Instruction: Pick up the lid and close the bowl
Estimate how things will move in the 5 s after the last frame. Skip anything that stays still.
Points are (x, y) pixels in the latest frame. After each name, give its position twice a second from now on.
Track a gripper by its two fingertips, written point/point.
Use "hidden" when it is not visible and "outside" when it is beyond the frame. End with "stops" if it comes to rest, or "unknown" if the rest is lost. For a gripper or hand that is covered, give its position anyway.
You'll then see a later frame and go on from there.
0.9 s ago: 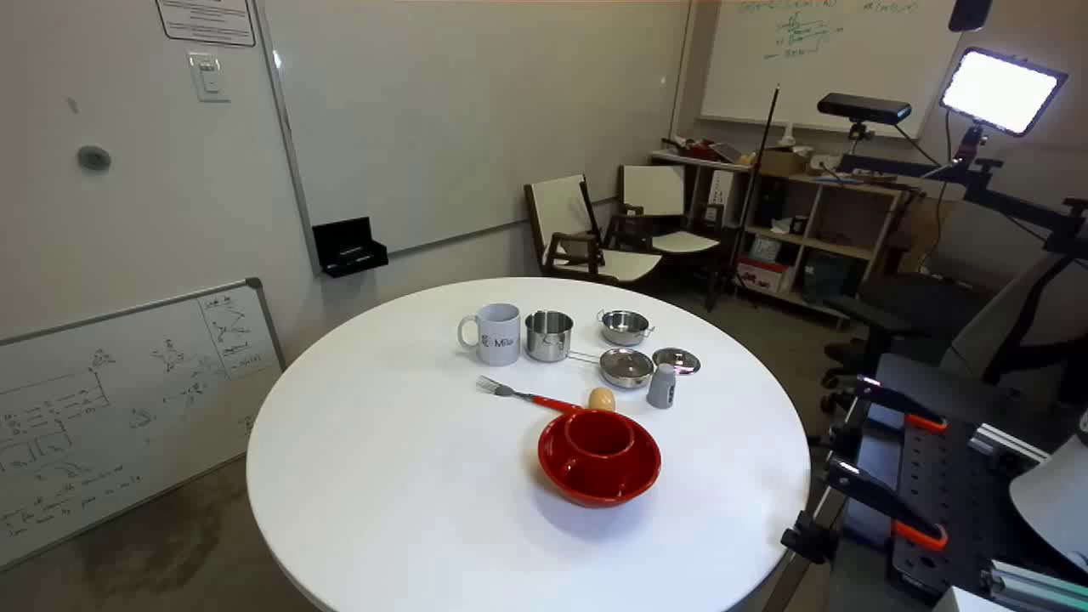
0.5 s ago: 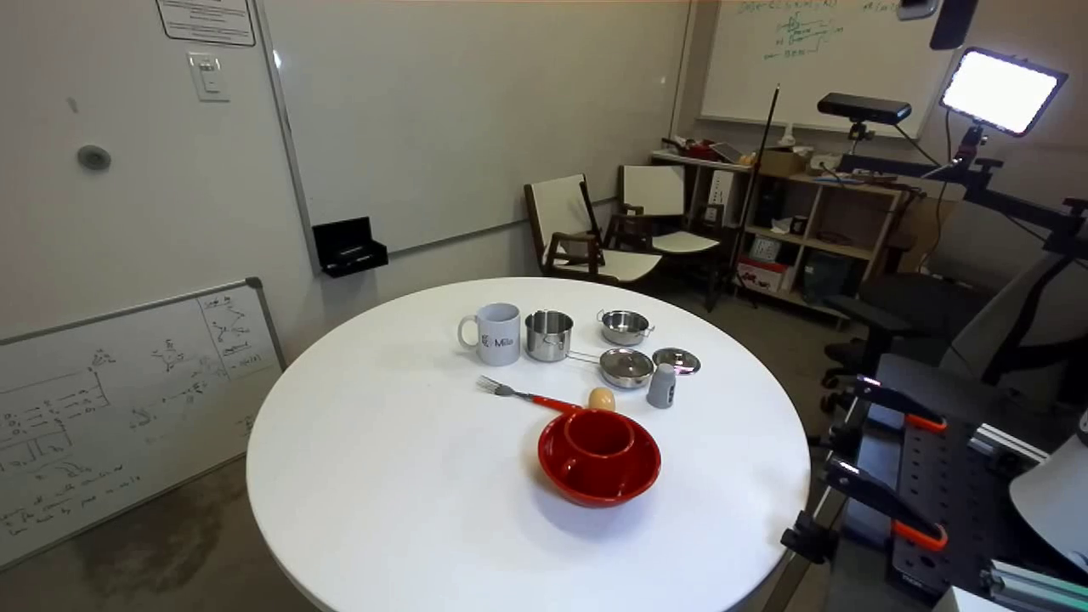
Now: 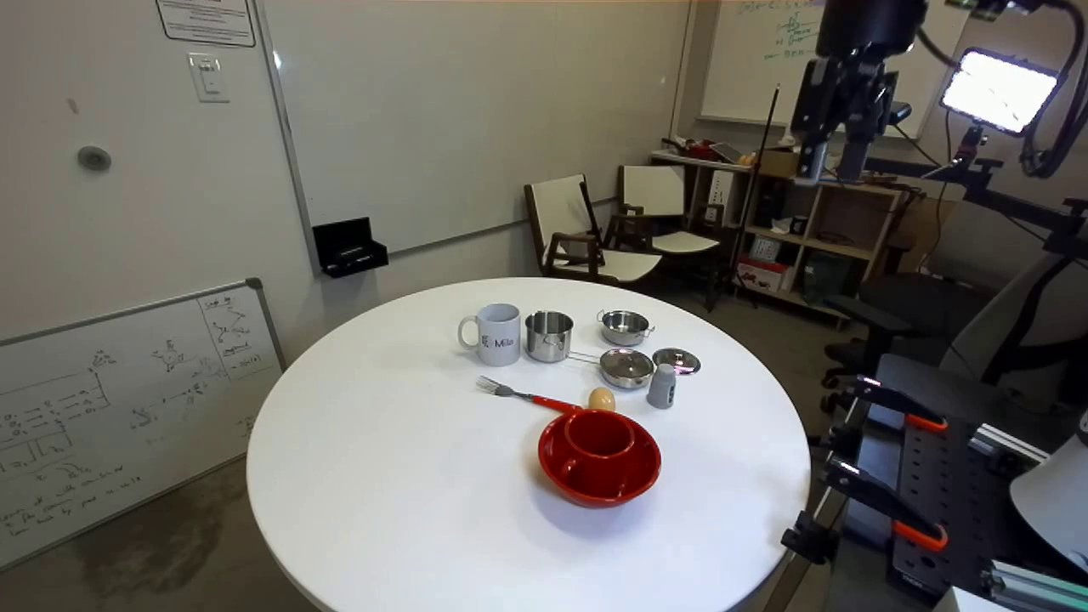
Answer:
gripper: (843, 180)/(803, 186) (782, 254)/(745, 274) (732, 287)/(694, 309) (722, 296)/(683, 318) (725, 299)/(687, 320) (718, 312)/(678, 326) (712, 325)/(668, 332) (714, 334)/(670, 339) (707, 342)/(664, 348) (702, 350)/(665, 355) (690, 354)/(675, 355)

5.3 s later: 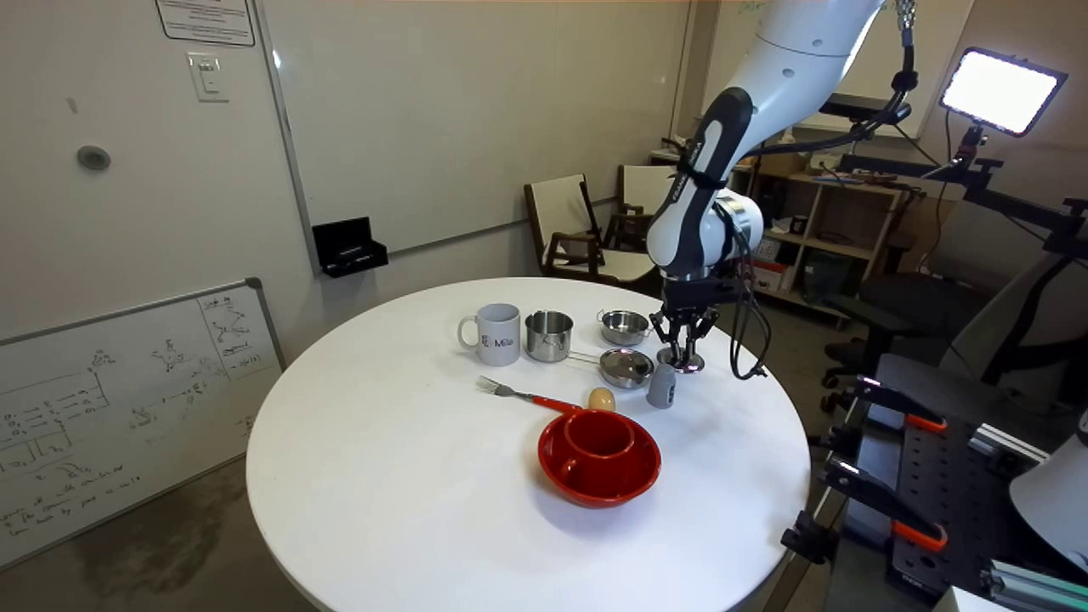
small steel lid: (682, 360) (680, 360) (658, 341) (634, 321) (608, 306) (581, 310) (566, 316) (556, 315) stops
gripper: (687, 354)/(678, 355) (686, 354)/(677, 355) (684, 328)/(674, 329) (655, 302)/(647, 305) (614, 296)/(608, 301) (586, 300)/(582, 305) (570, 308)/(566, 313) (562, 305)/(558, 310) (559, 305)/(555, 311) (558, 306)/(554, 311) (567, 300)/(552, 316)

